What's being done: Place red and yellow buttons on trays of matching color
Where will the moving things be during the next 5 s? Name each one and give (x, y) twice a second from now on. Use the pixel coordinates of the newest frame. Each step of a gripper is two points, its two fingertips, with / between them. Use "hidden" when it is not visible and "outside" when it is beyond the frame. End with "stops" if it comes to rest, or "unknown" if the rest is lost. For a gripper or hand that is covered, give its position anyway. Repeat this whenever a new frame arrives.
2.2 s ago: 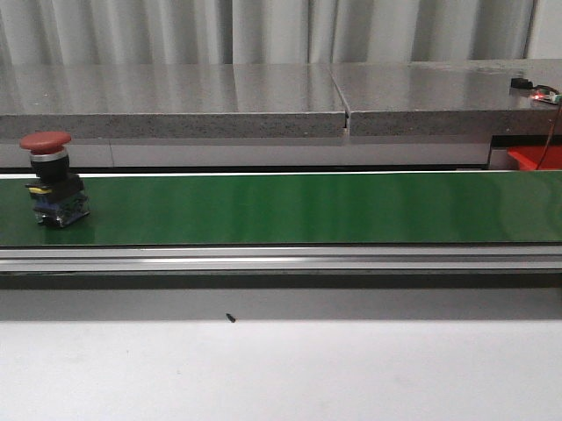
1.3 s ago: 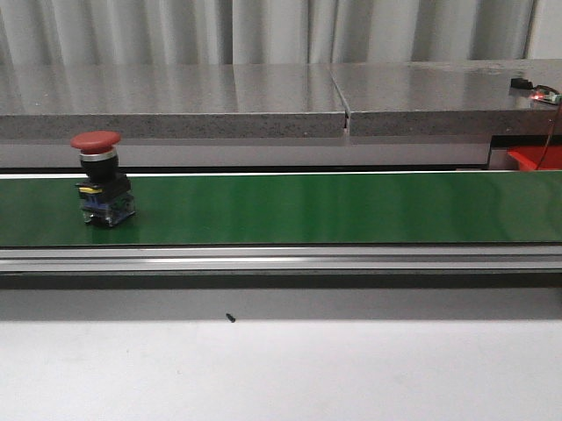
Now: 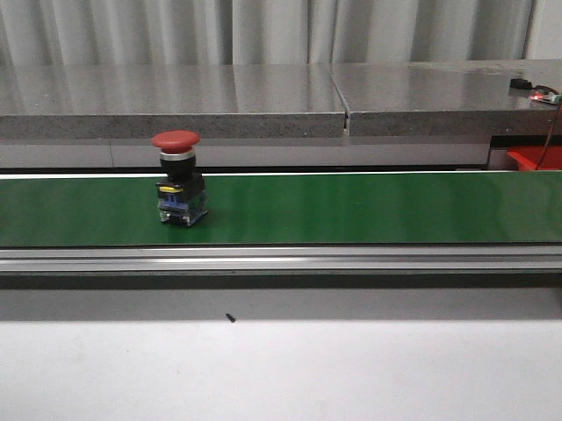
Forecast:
red mushroom push button: (180, 178) (211, 177) (241, 177) (269, 177) (296, 176) (325, 176) (355, 176) (384, 172) (410, 164) (436, 155) hidden
red mushroom push button: hidden hidden hidden (2, 191) (12, 182) (37, 181) (65, 180) (95, 180) (126, 179) (156, 179) (185, 179)
robot's right gripper: outside outside outside outside outside outside (538, 20)/outside (426, 108)/(482, 103) (399, 161)/(442, 152) (419, 136)/(446, 131) outside

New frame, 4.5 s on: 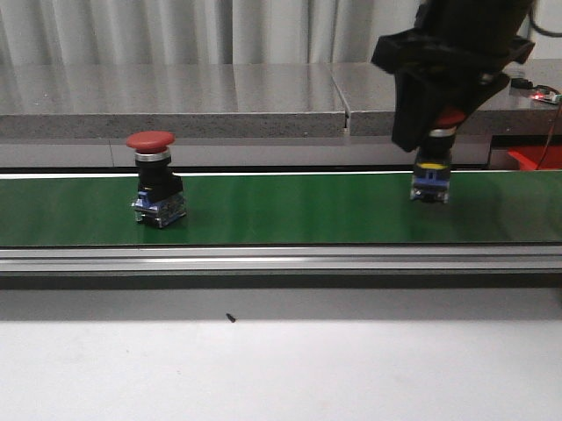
red mushroom push button: (156, 179) (185, 179) (214, 178) (242, 178) (271, 177) (301, 177) (327, 177) (352, 177) (380, 177) (408, 176) (438, 176)
robot's right gripper: (419, 136)/(446, 131) outside outside outside outside outside outside outside outside outside (551, 32)/outside

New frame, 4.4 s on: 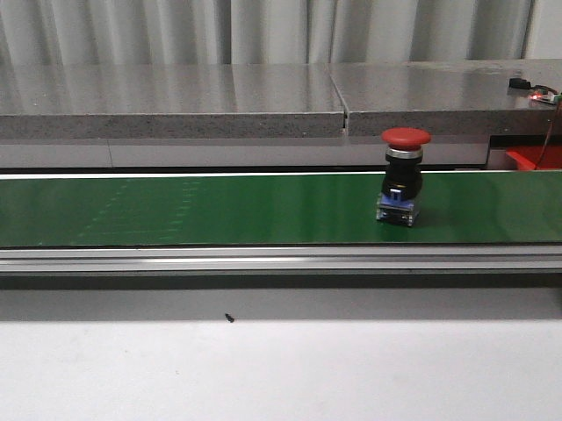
red mushroom push button: (402, 176) (432, 176) (462, 176) (493, 175) (509, 170) hidden hidden hidden hidden hidden hidden
robot's right gripper: outside (560, 27)/outside (538, 87)/outside (494, 152)/(538, 157) (495, 147)/(521, 150) (551, 89)/outside outside outside outside outside outside

